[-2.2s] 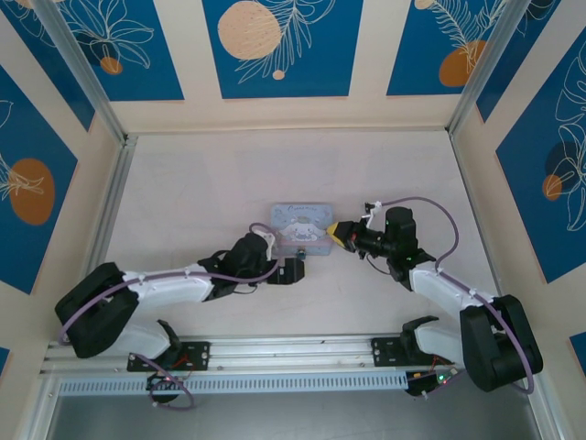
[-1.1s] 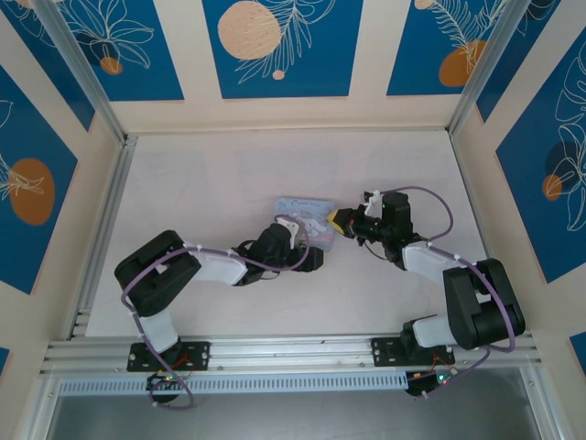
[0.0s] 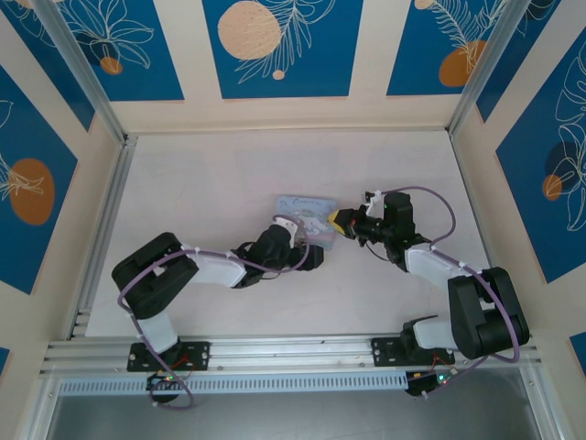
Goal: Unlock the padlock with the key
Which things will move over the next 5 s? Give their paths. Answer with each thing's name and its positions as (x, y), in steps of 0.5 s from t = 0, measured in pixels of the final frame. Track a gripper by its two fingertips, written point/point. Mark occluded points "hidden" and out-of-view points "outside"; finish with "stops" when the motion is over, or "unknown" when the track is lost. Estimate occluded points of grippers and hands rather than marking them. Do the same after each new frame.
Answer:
light blue cartoon tin box: (306, 222) (307, 220) (309, 218) (313, 218) (315, 218) (315, 218) (319, 216) (321, 214) (322, 214) (321, 214) (317, 213)
small blue padlock: (303, 245) (305, 243) (306, 241) (312, 242) (315, 242) (315, 241) hidden hidden hidden (323, 237) (317, 237)
robot's left gripper: (301, 249)/(322, 253) (297, 250)/(319, 252) (296, 247)/(319, 252) (313, 246)/(332, 250) (316, 246)/(334, 248) (312, 245)/(333, 248) (315, 244)/(336, 247) (325, 242)/(343, 242) (316, 244)/(336, 246) (308, 243)/(329, 245) (309, 239)/(330, 243)
robot's right gripper: (331, 218)/(331, 218) (331, 218)/(331, 218) (331, 218)/(331, 218) (332, 219)/(333, 219) (336, 217)/(336, 217) (336, 214)/(336, 214) (336, 216)/(336, 216) (335, 216)/(336, 216) (342, 207)/(342, 208) (349, 199)/(349, 200) (341, 203)/(342, 203)

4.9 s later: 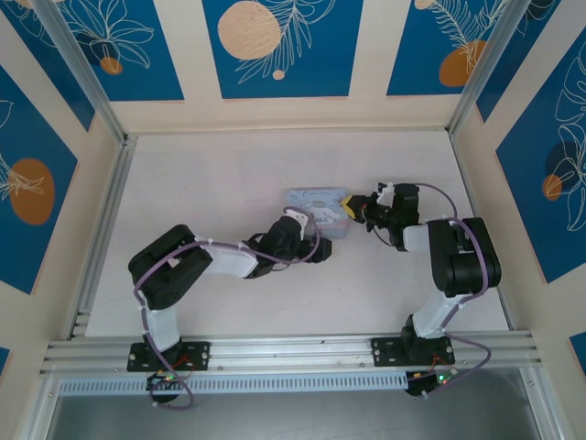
robot's left gripper: (307, 241)/(329, 244) (305, 239)/(327, 244) (309, 235)/(331, 240) (316, 235)/(336, 236) (316, 235)/(333, 232) (318, 235)/(331, 230) (315, 237)/(324, 233) (314, 237)/(319, 235) stops
robot's right gripper: (343, 202)/(343, 203) (340, 203)/(340, 203) (339, 203)/(339, 203) (338, 203)/(338, 203) (338, 203)/(338, 203) (338, 203)/(338, 203) (337, 203)/(337, 203) (336, 202)/(337, 202) (336, 202)/(336, 202) (338, 203)/(338, 203) (339, 215)/(339, 215)

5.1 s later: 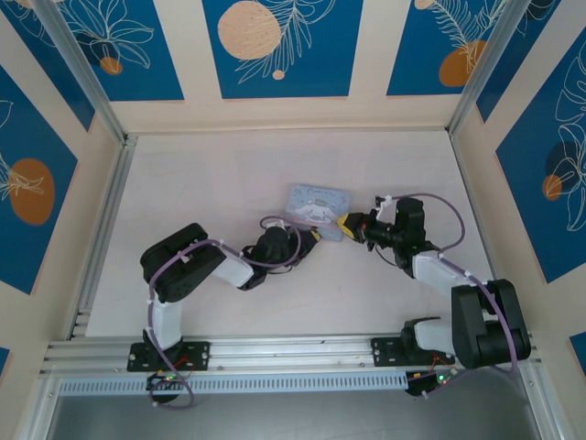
light blue cartoon tin box: (317, 213) (316, 212) (316, 211) (315, 210) (315, 210) (315, 210) (315, 210) (315, 208) (314, 206) (311, 204) (306, 203)
small blue padlock: (314, 233) (315, 230) (316, 228) (317, 225) (318, 225) (319, 225) (320, 225) (320, 225) (319, 223) (317, 222) (314, 220)
robot's left gripper: (316, 238)/(317, 237) (314, 231)/(314, 231) (313, 226)/(313, 225) (314, 225)/(314, 224) (315, 223)/(315, 223) (316, 223)/(316, 222) (316, 223)/(316, 222) (316, 223)/(316, 223) (315, 221)/(315, 220) (313, 221)/(313, 220) (310, 220)/(310, 219)
robot's right gripper: (339, 221)/(339, 221) (331, 241)/(331, 241) (333, 238)/(333, 239) (333, 233)/(333, 233) (330, 234)/(331, 234) (329, 229)/(329, 230) (328, 227)/(328, 227) (327, 225)/(327, 226) (324, 223)/(324, 223) (322, 223)/(322, 223) (318, 220)/(318, 220)

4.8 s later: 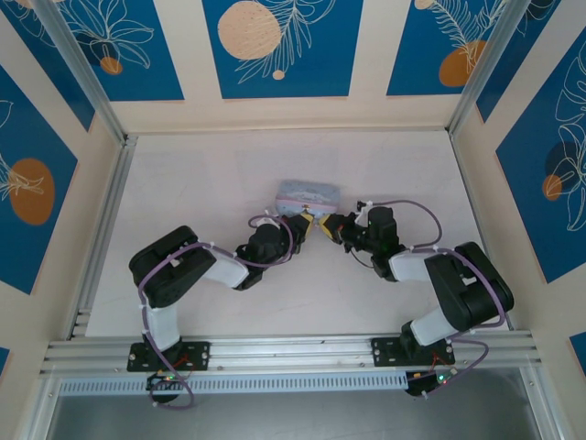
light blue cartoon tin box: (308, 203) (303, 203) (297, 202) (296, 202) (294, 203) (294, 203) (295, 204) (295, 205) (296, 206) stops

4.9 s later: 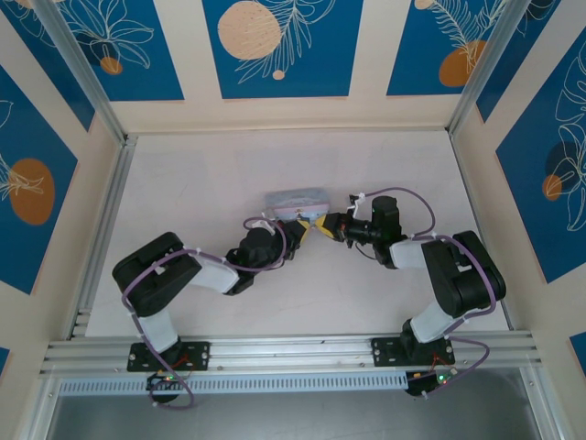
light blue cartoon tin box: (299, 208) (298, 210) (296, 212) (293, 216) (291, 218) (290, 218) (290, 218) (290, 218) (290, 216) (290, 214) (290, 211)
small blue padlock: (308, 222) (306, 223) (303, 228) (299, 236) (296, 243) (295, 244) (295, 244) (296, 244) (297, 242) (299, 238) (299, 232)
robot's left gripper: (308, 226)/(308, 226) (314, 224)/(314, 224) (306, 221)/(306, 220) (284, 242)/(292, 232) (280, 256)/(289, 247) (284, 254)/(291, 246) (285, 252)/(292, 244) (291, 247)/(296, 240) (294, 242)/(295, 240) (294, 238)/(295, 236) (294, 229)/(295, 228)
robot's right gripper: (316, 223)/(317, 223) (316, 222)/(316, 223) (316, 224)/(316, 224) (310, 233)/(311, 233) (307, 241)/(308, 241) (306, 242)/(306, 243) (305, 243)/(306, 243) (305, 243)/(305, 243) (305, 244)/(306, 244) (305, 240)/(306, 240) (305, 231)/(305, 232)

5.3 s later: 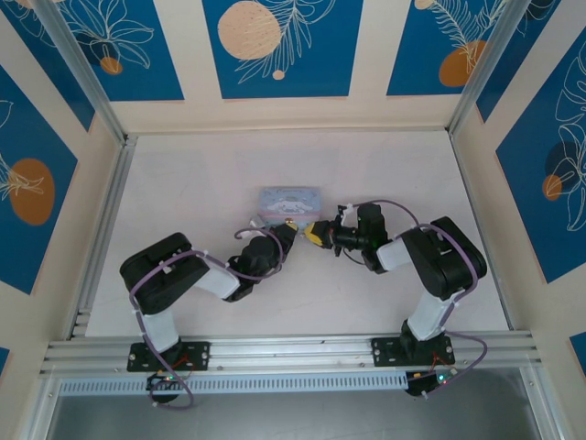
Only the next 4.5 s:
light blue cartoon tin box: (289, 211) (288, 210) (284, 208) (281, 206) (281, 207) (281, 207) (281, 207) (278, 207) (275, 206) (272, 205)
small blue padlock: (299, 231) (298, 229) (298, 225) (298, 222) (298, 220) (298, 218) (299, 217) (296, 216) stops
robot's left gripper: (294, 229)/(295, 228) (293, 229)/(294, 227) (294, 226)/(294, 225) (293, 221)/(294, 220) (294, 219)/(294, 218) (294, 218)/(294, 216) (295, 219)/(295, 217) (291, 216)/(291, 215) stops
robot's right gripper: (305, 231)/(305, 231) (303, 230)/(303, 230) (304, 227)/(304, 227) (304, 221)/(304, 222) (304, 217)/(304, 217) (304, 216)/(304, 216) (305, 217)/(305, 217) (300, 213)/(300, 213) stops

